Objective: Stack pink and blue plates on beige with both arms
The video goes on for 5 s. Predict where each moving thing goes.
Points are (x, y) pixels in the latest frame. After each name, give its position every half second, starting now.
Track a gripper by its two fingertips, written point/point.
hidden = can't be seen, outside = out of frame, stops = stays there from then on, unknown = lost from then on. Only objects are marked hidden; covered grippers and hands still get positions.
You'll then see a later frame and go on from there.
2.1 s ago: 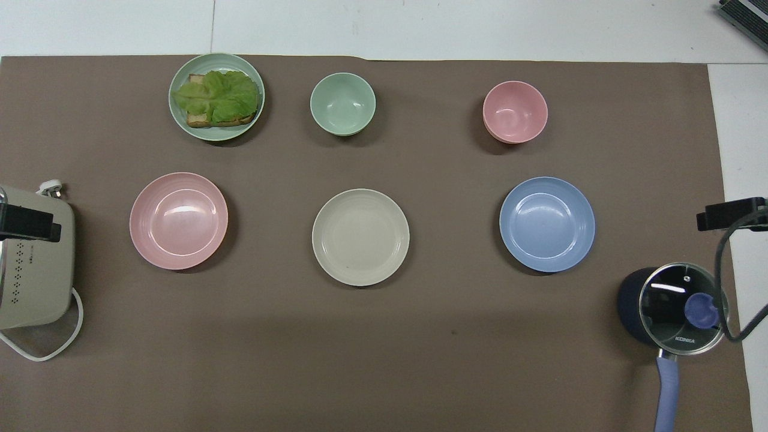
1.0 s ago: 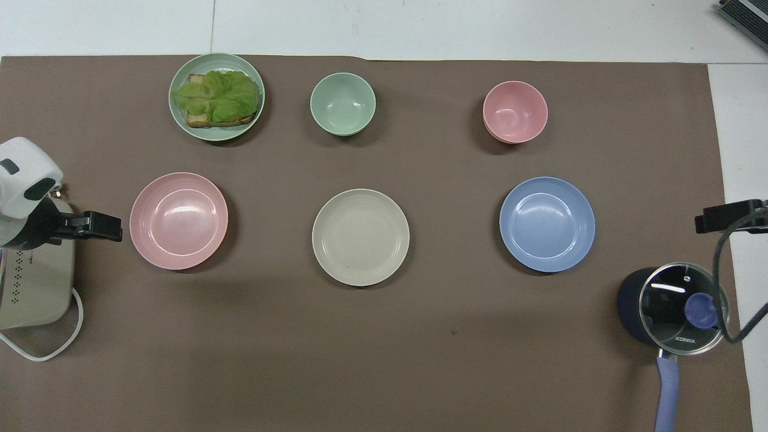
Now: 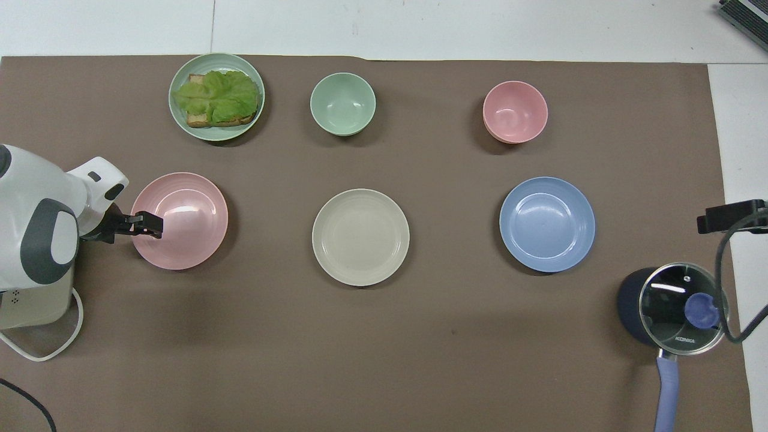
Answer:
pink plate: (179, 221) (179, 221) (184, 236) (194, 235) (236, 225) (307, 219) (346, 230) (357, 234) stops
robot's left gripper: (157, 232)/(112, 237) (153, 237)/(113, 243) (137, 242)/(134, 242) (142, 244)/(140, 245) (182, 235)/(180, 236) (256, 231)/(255, 232) (303, 244)/(301, 245) (312, 250)/(310, 251) (317, 249)/(313, 251) (329, 239)/(301, 251) (283, 206)/(240, 223)

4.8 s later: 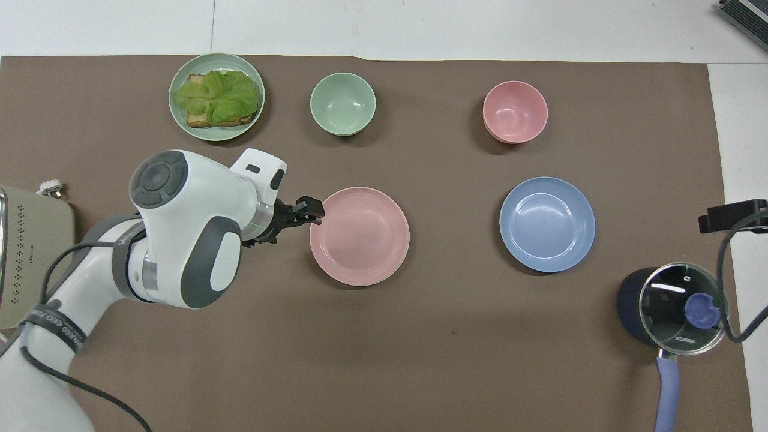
blue plate: (547, 224) (547, 224) (547, 224) (547, 224) (547, 224) (547, 224) (547, 224) (545, 212) (548, 210) (519, 213) (439, 215)
robot's left gripper: (318, 218)/(278, 236) (198, 196)/(150, 210) (126, 201)/(70, 206) (90, 205)/(24, 207) (87, 206)/(20, 208) (79, 205)/(12, 209) stops
robot's right gripper: outside/(706, 224) outside/(702, 224) (753, 222)/(686, 222) (672, 212)/(618, 215) (630, 194)/(584, 196) (615, 202)/(574, 203) (603, 209)/(574, 209) (589, 209)/(586, 209) (607, 200)/(605, 201) (580, 200)/(578, 200) (494, 210)/(492, 211)

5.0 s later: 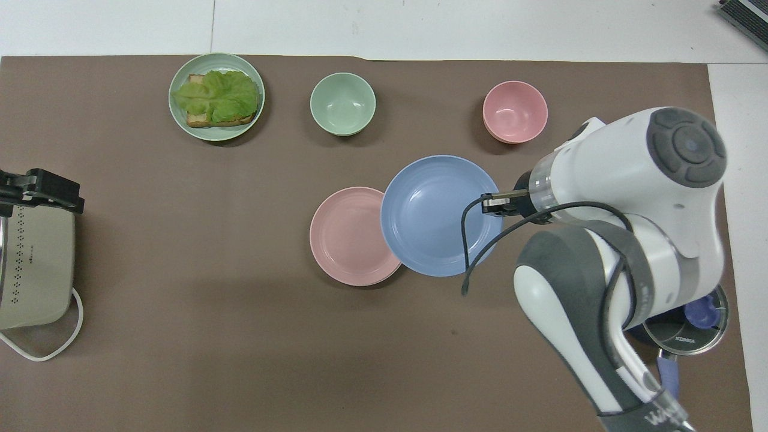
blue plate: (442, 215) (401, 220) (364, 224) (357, 233) stops
robot's right gripper: (499, 210)/(497, 210) (459, 217)/(457, 217) (418, 221)/(416, 222) (408, 229)/(406, 229) (408, 238)/(406, 238) (408, 235)/(406, 235) (417, 231)/(411, 231) (439, 217)/(409, 217) (509, 185)/(464, 184) (582, 179)/(530, 172) (681, 191)/(622, 184)

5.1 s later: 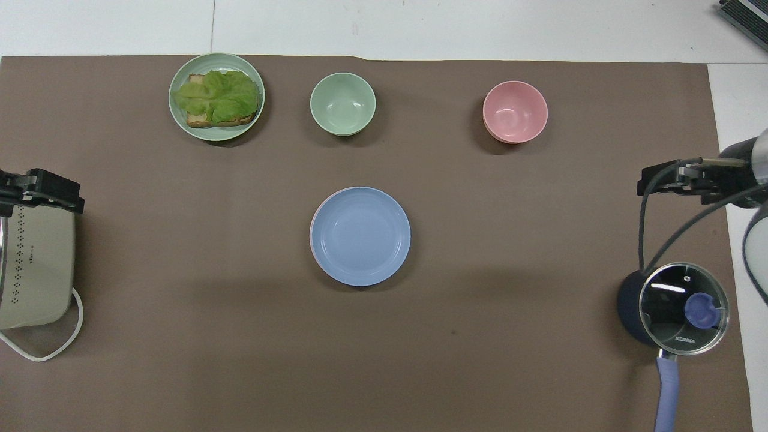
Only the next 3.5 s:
robot's right gripper: (699, 195)/(639, 187) (736, 207)/(670, 198) outside/(710, 214) outside/(701, 220) stops

